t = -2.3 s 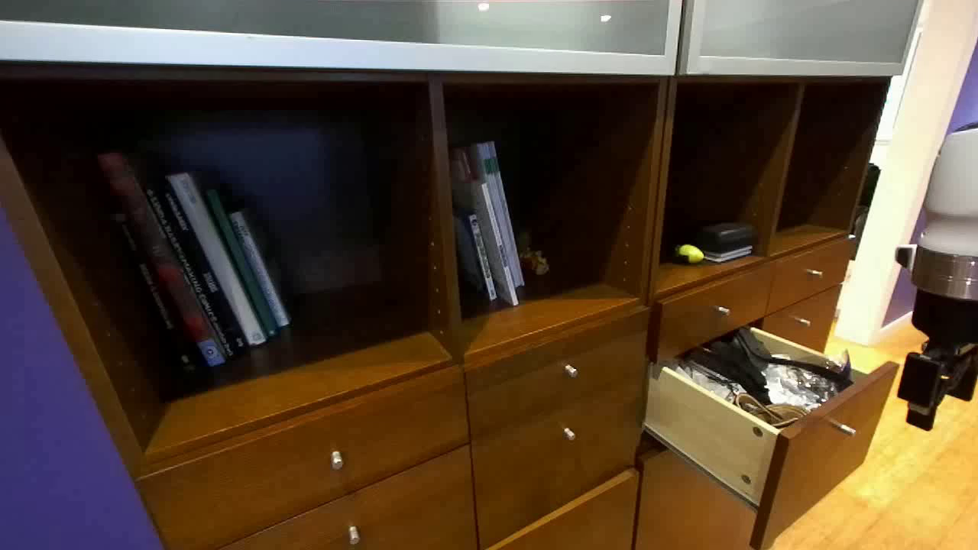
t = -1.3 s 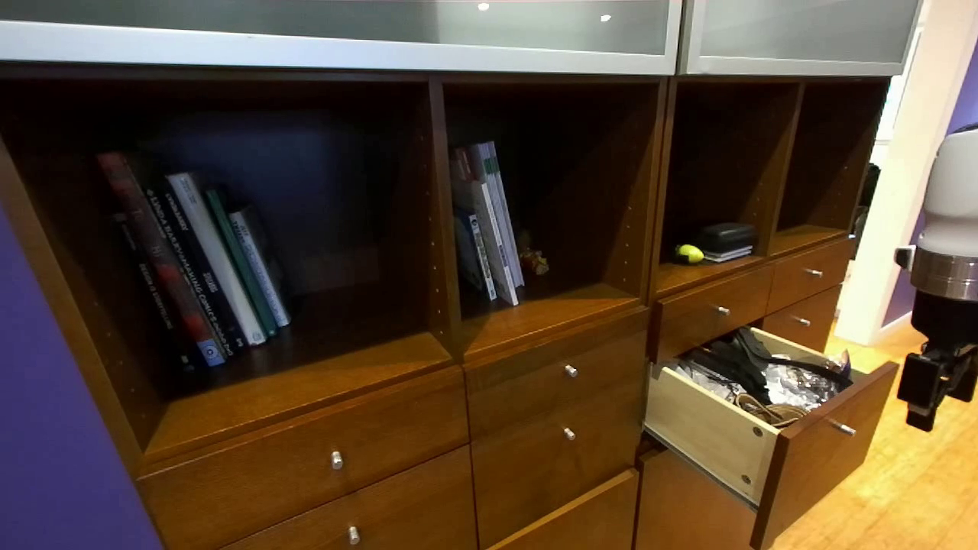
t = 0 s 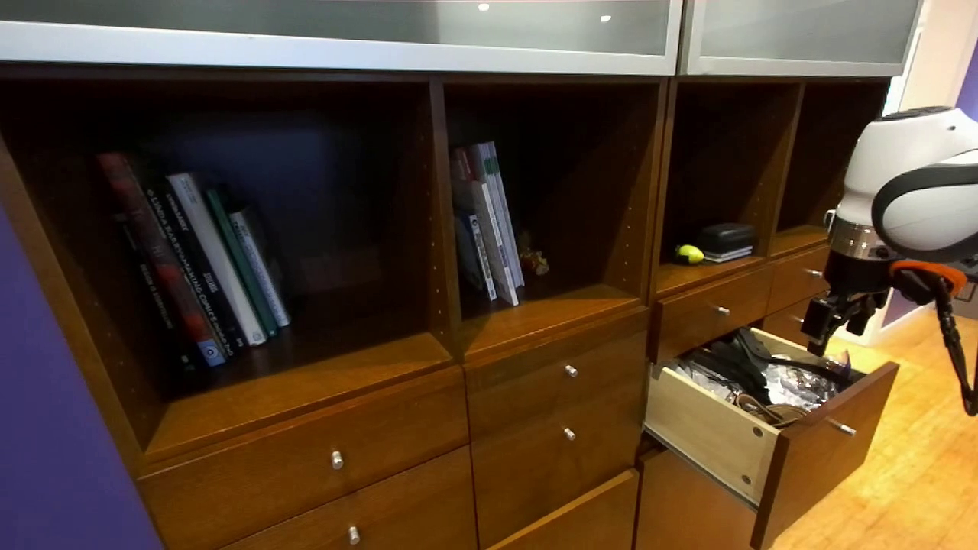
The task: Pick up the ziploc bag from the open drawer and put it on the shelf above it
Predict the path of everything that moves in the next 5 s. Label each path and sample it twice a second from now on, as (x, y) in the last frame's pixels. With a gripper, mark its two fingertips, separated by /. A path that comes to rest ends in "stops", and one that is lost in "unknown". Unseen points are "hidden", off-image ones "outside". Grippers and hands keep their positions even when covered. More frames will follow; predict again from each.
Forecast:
clear ziploc bag with white label: (801, 382) (801, 382) (801, 382) (801, 382) (801, 382) (801, 382) (801, 382) (801, 382) (803, 377) (808, 366) (813, 356)
gripper: (853, 332)/(816, 351) (841, 332)/(808, 353) (835, 341)/(803, 362) (824, 345)/(797, 368) (810, 343)/(792, 359) (800, 348)/(788, 363) (795, 360)/(791, 365) (793, 361)/(793, 361) (797, 349)/(796, 350) (809, 335)/(809, 335) (815, 327)/(815, 327)

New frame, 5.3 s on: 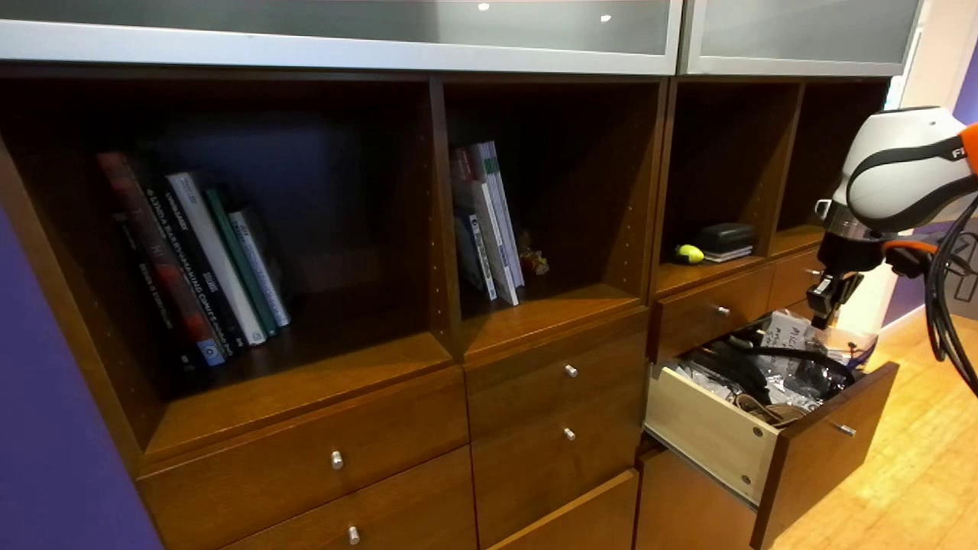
clear ziploc bag with white label: (816, 350) (824, 333) (822, 324) (821, 309) (818, 287) (812, 264) (808, 260) (803, 261) (779, 242) (754, 224) (729, 219)
gripper: (820, 326)/(820, 326) (828, 304)/(828, 304) (825, 280)/(825, 280) (821, 266)/(821, 266) (821, 247)/(821, 247) (814, 222)/(814, 222) (809, 215)/(809, 216) (802, 218)/(802, 218) (777, 208)/(777, 209) (757, 178)/(757, 178) (728, 173)/(728, 174)

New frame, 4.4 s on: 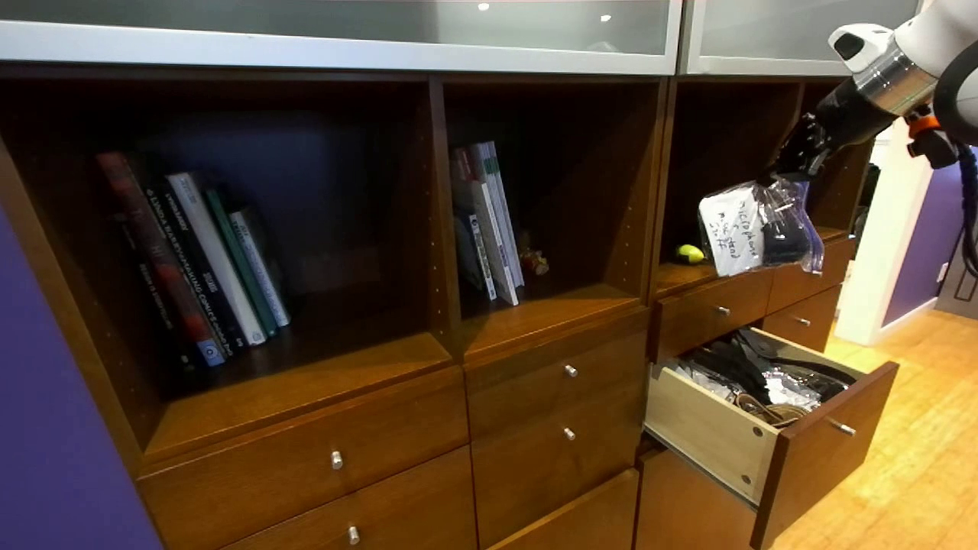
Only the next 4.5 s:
clear ziploc bag with white label: (760, 226) (734, 217) (711, 225) (698, 236) (692, 244) (695, 247) stops
gripper: (762, 182)/(762, 183) (734, 172)/(734, 172) (704, 182)/(704, 182) (678, 199)/(678, 199) (673, 200)/(672, 203) (677, 178)/(668, 202) (705, 181)/(697, 217) (758, 188)/(753, 218) (841, 189)/(841, 212) (901, 190)/(900, 208)

